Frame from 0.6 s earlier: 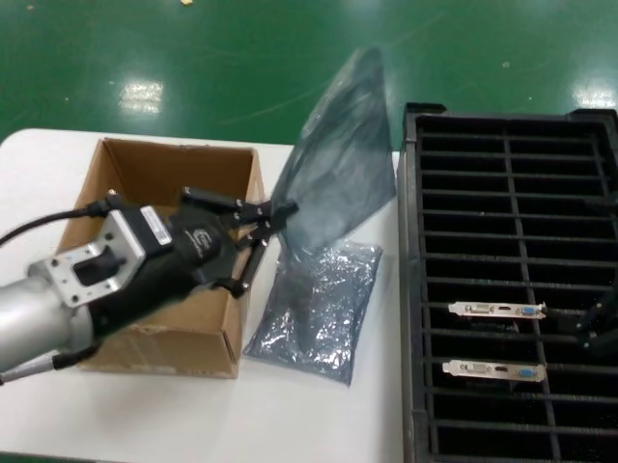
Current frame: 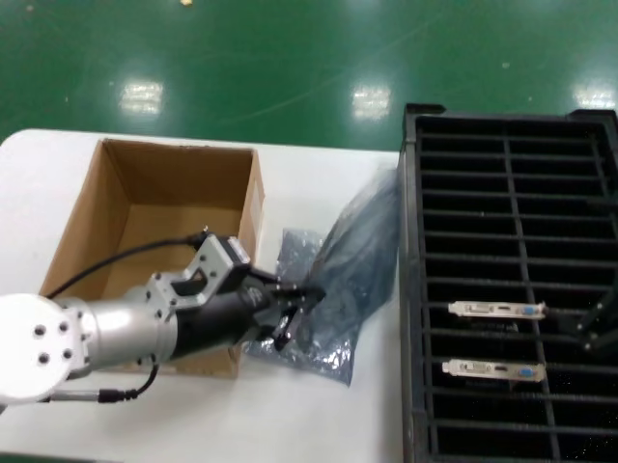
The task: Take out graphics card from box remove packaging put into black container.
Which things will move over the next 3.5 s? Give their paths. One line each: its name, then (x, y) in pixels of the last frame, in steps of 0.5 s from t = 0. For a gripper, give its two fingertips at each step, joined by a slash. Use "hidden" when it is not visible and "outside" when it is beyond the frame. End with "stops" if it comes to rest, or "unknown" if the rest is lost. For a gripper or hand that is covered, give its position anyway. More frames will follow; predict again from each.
translucent anti-static bag: (351, 263) (345, 270) (339, 277) (335, 281) stops
robot's left gripper: (317, 287)/(321, 292) (299, 245)/(310, 260) (235, 93)/(253, 158) (213, 84)/(198, 178) (227, 97)/(241, 206) (215, 115)/(266, 219) (178, 146)/(260, 228) (129, 202)/(229, 249)
robot's right gripper: (547, 309)/(590, 208) (548, 311)/(593, 206) (548, 311)/(593, 206) (543, 309)/(589, 205) (503, 290)/(564, 194) (483, 270)/(561, 190) (486, 260)/(579, 201) (509, 267)/(611, 234)

